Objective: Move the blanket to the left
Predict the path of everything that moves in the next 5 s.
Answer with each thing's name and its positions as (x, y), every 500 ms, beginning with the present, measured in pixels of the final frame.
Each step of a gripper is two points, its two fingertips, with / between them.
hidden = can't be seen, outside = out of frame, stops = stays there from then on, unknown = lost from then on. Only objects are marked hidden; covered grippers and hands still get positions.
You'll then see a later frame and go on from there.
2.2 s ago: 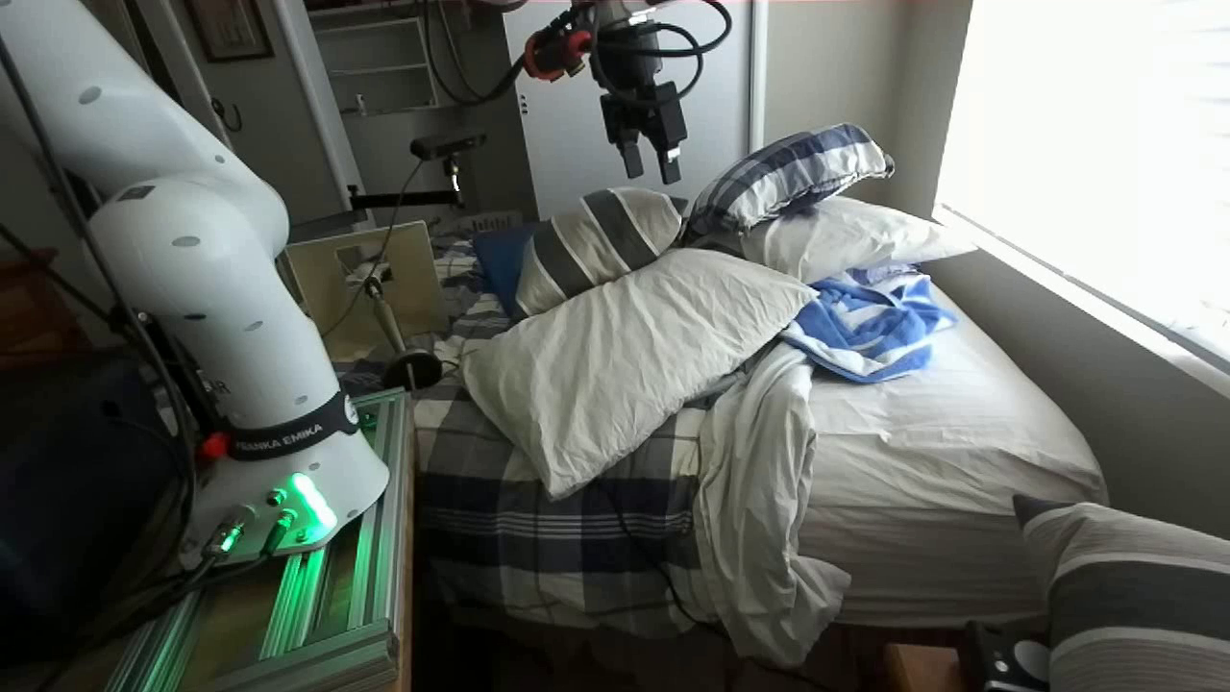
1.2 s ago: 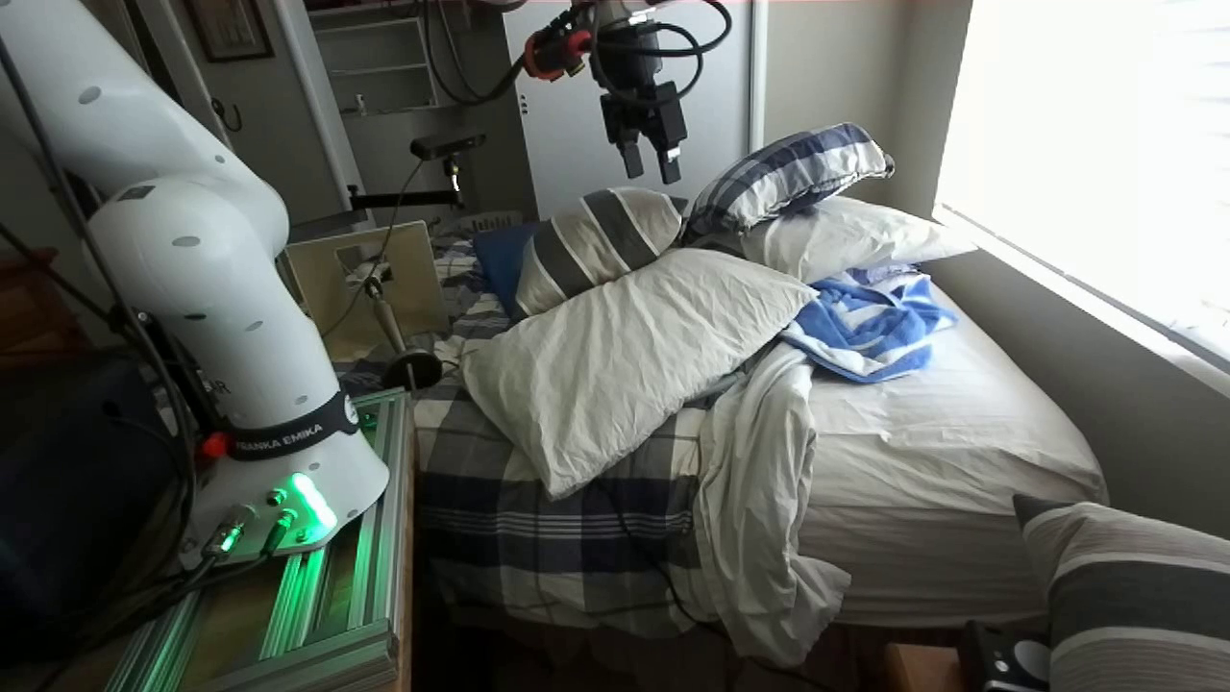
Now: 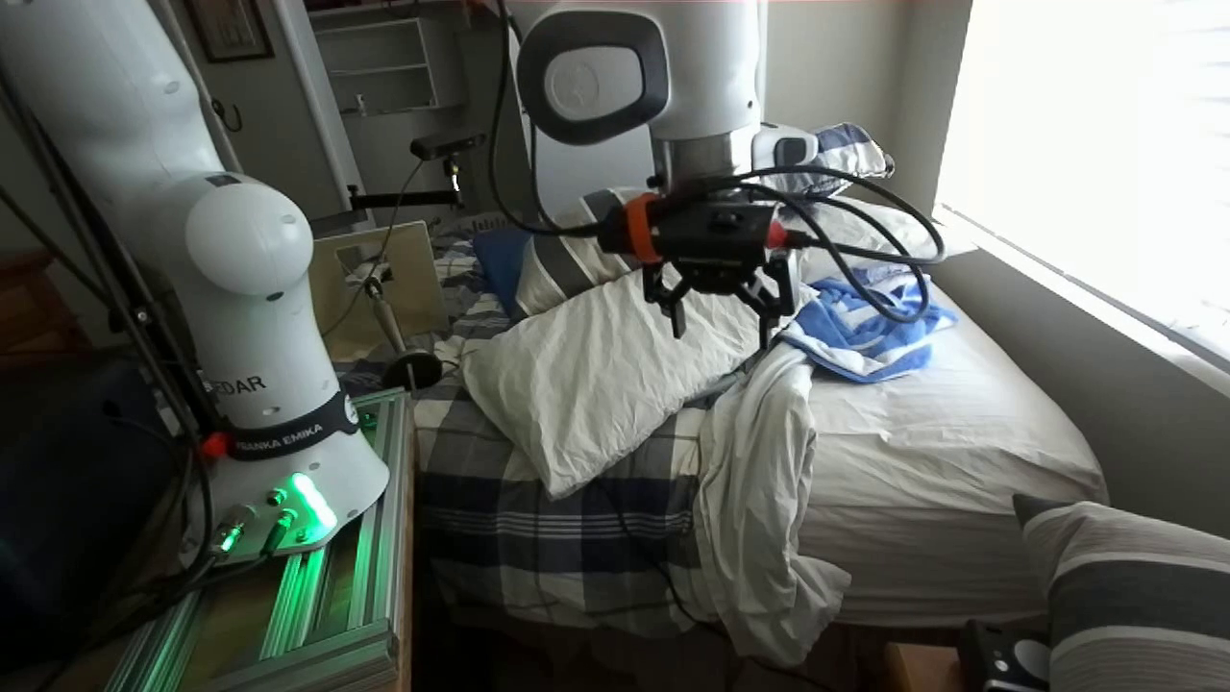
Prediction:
gripper: (761, 341)/(683, 331) (791, 373)/(705, 366) (791, 372)/(706, 366) (785, 365)/(703, 361) (791, 403)/(714, 398) (845, 489)/(769, 486) (888, 517)/(813, 515) (888, 513)/(814, 511) (867, 501)/(799, 499) (833, 519)/(772, 520) (812, 529)/(756, 534)

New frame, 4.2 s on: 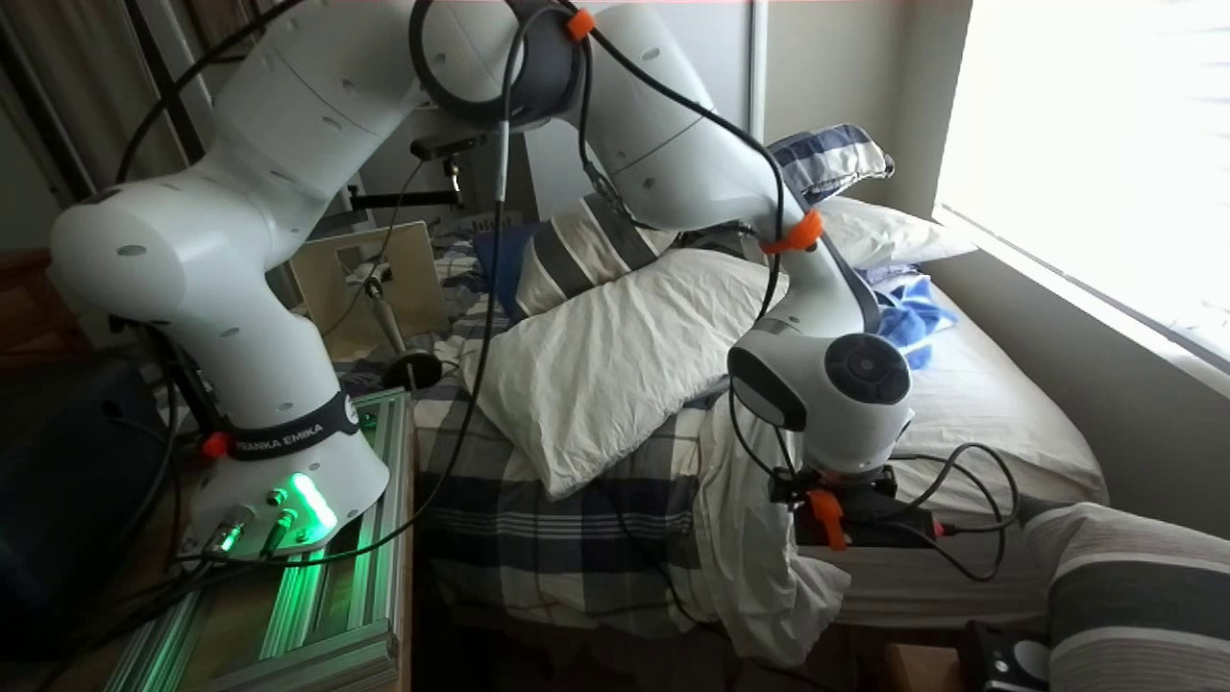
white blanket: (761, 502) (761, 502) (761, 502) (761, 502) (742, 499) (721, 496) (701, 493) (682, 481) (680, 481) (674, 479) (670, 479)
gripper: (856, 506)/(791, 506) (822, 525)/(763, 527) (810, 527)/(756, 533) (793, 538)/(762, 538) (756, 538)/(751, 537) (684, 533)/(680, 531) (640, 489)/(637, 487) (620, 461)/(617, 459) (619, 463)/(616, 461) (609, 467)/(606, 465) (608, 462)/(605, 460)

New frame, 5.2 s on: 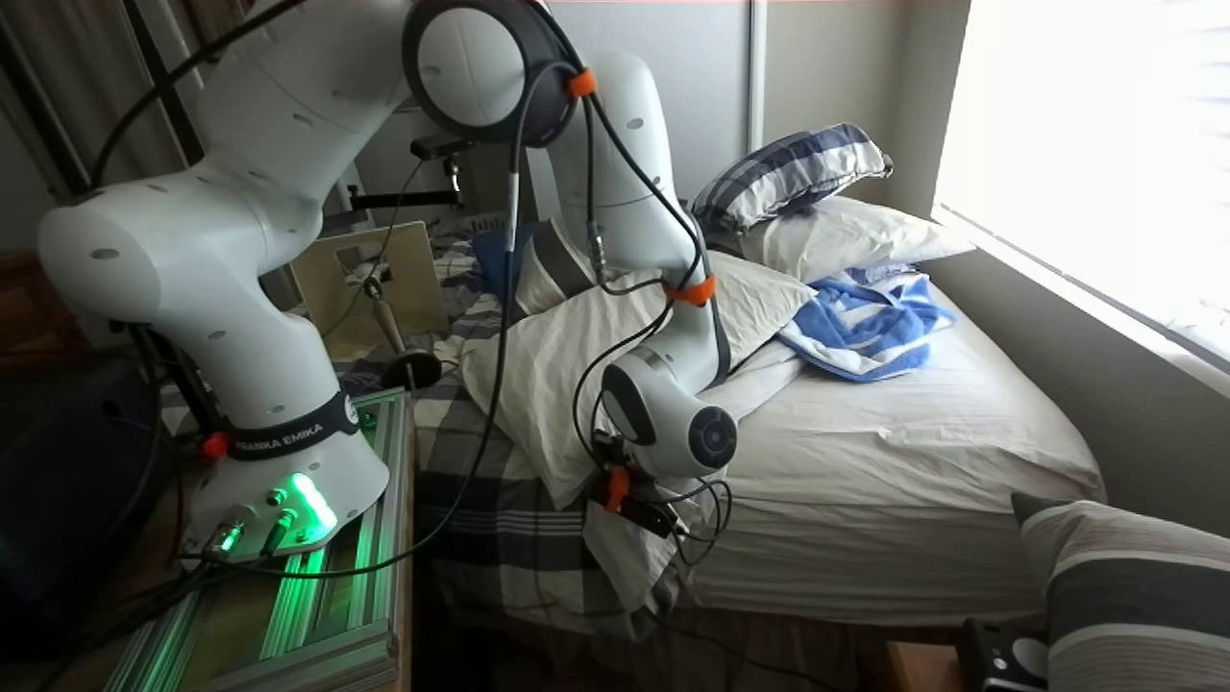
gripper: (608, 461)/(605, 460) (613, 465)/(611, 463) (615, 466)/(612, 464) (612, 464)/(610, 461) (601, 453)/(600, 450) (588, 441)/(586, 438) (583, 436)/(581, 433) (574, 448)/(564, 426) (518, 460)/(521, 419) (510, 487)/(523, 451) (522, 517)/(527, 486)

